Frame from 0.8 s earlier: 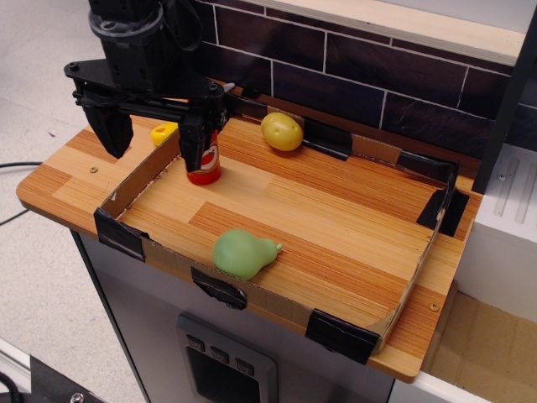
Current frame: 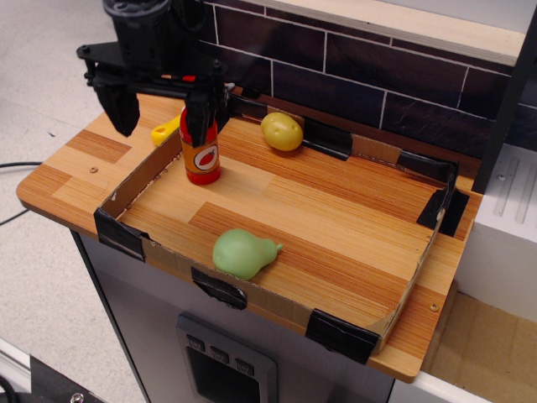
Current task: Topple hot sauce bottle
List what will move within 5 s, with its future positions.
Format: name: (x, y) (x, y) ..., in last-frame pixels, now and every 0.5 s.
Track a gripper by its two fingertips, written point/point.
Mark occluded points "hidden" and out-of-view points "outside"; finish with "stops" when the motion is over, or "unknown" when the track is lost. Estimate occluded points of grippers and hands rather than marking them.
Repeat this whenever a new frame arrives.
red hot sauce bottle: (200, 137) (200, 137) (200, 137) (202, 137) (214, 135) (223, 141) (232, 156) (250, 172) (247, 177) stops
black robot gripper: (127, 135)/(198, 146) (143, 120)/(208, 128) (160, 104)/(218, 109) (182, 97)/(216, 97) (200, 102)/(228, 93) (225, 124)/(248, 110) (256, 171)/(277, 154) (290, 213)/(310, 196) (278, 216)/(313, 185) (254, 183)/(297, 144) (239, 151)/(284, 110)

